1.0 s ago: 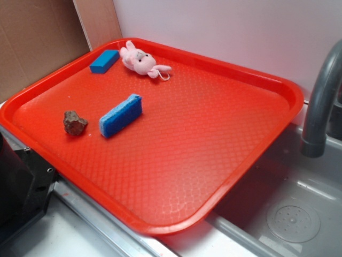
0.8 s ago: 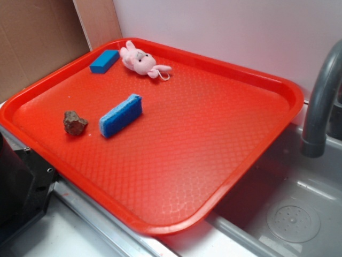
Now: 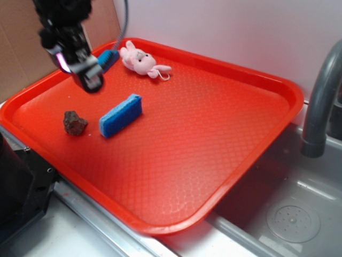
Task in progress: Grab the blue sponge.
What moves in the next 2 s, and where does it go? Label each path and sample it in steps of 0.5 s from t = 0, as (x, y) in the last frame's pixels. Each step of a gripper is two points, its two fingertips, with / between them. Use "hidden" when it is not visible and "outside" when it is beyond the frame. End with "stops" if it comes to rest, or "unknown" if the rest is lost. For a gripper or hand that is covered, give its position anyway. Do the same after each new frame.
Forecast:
blue sponge: (121, 116) (121, 116) (122, 116) (88, 60) (71, 10)
robot's right gripper: (76, 70)/(96, 84) (110, 108)/(132, 127) (124, 113)/(139, 126) (95, 61)/(108, 67) outside

